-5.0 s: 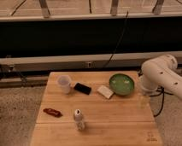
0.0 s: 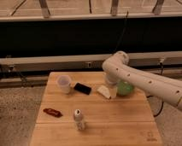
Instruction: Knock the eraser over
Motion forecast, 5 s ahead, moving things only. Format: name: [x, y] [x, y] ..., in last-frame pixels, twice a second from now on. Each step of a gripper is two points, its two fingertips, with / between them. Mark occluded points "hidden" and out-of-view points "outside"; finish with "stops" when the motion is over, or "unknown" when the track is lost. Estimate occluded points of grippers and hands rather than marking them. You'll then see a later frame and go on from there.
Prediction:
robot's right gripper: [111, 95]/[103, 78] [110, 95]/[101, 78] [109, 95]/[100, 78] [108, 94]/[99, 78] [107, 94]/[98, 78] [106, 93]/[97, 78] [105, 92]/[96, 77] [104, 92]/[95, 77] [103, 92]/[94, 77] [102, 92]/[93, 77] [100, 90]/[94, 79]

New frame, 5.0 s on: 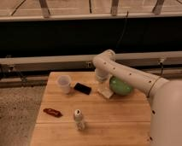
robot's right gripper: [100, 90]/[94, 79] [97, 85]/[95, 83] [91, 84]/[90, 83] [89, 84]/[88, 83] [87, 83]/[86, 82] [86, 83]/[85, 82] stops

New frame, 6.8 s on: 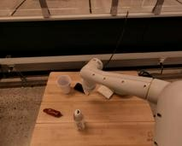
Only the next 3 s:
small plastic bottle with white label: [79, 120] [79, 120] [79, 120] [79, 120] [74, 121] [62, 128] [63, 138]
robot's right gripper: [85, 92]/[84, 91] [84, 98]/[83, 97] [87, 107]/[86, 106] [85, 114]/[84, 113] [76, 113]/[75, 112] [67, 111]/[66, 110] [65, 112]/[64, 111]

